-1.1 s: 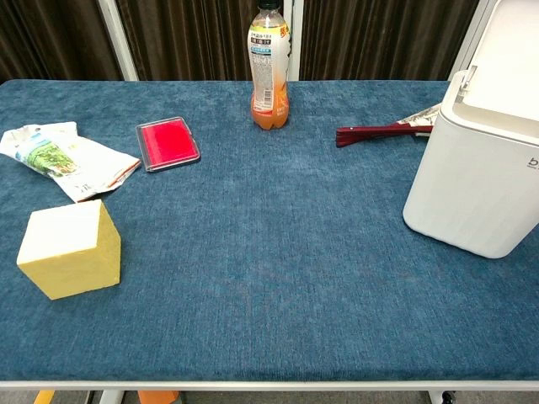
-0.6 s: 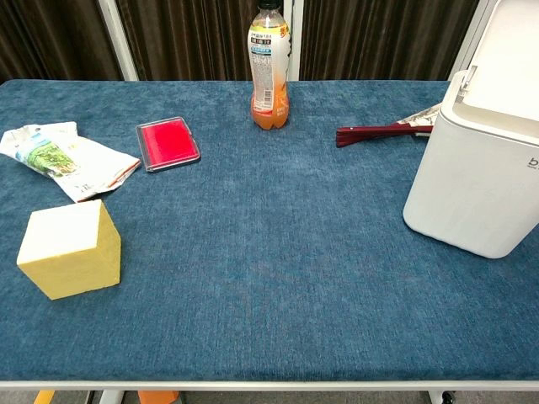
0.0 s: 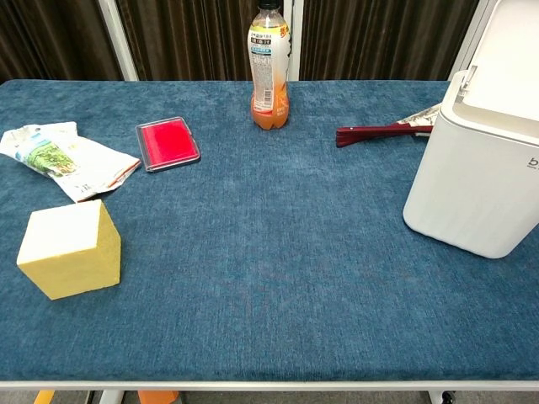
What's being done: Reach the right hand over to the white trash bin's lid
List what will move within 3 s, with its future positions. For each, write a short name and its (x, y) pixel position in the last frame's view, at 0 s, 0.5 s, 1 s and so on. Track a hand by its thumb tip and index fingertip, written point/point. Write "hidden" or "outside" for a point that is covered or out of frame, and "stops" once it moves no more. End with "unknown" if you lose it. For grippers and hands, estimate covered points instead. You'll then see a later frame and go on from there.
white trash bin with lid: (483, 151) (483, 151) (483, 151) (482, 153) (485, 161) (481, 165) (481, 166)
black right robot hand: outside outside outside outside (509, 102)/(515, 77) (502, 106)/(508, 86) (501, 109)/(506, 92)

